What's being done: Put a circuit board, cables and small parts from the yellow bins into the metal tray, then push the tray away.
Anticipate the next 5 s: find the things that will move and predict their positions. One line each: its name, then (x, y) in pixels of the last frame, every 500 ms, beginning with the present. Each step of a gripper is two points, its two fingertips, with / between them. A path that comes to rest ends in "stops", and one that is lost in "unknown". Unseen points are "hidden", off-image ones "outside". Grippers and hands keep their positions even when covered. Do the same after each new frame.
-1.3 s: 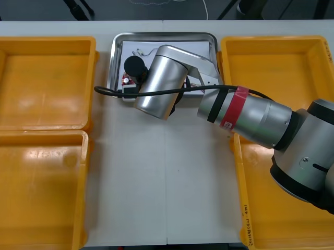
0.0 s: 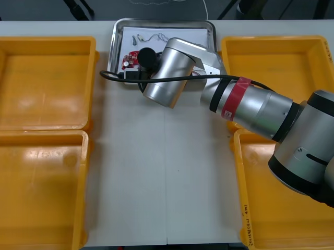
black gripper: (165, 84)/(170, 84) (166, 83)/(170, 83) (166, 81)/(171, 81) (167, 82)/(171, 82) (168, 87)/(172, 87) (170, 95)/(174, 95) (175, 104)/(179, 104) (193, 122)/(196, 123) (222, 133)/(225, 136) (255, 138)/(258, 142) (285, 144)/(287, 150)

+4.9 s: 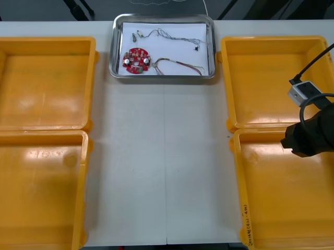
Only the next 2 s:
black gripper: (281, 141)/(283, 147) (293, 148)/(295, 155) (291, 149)/(293, 156) stops

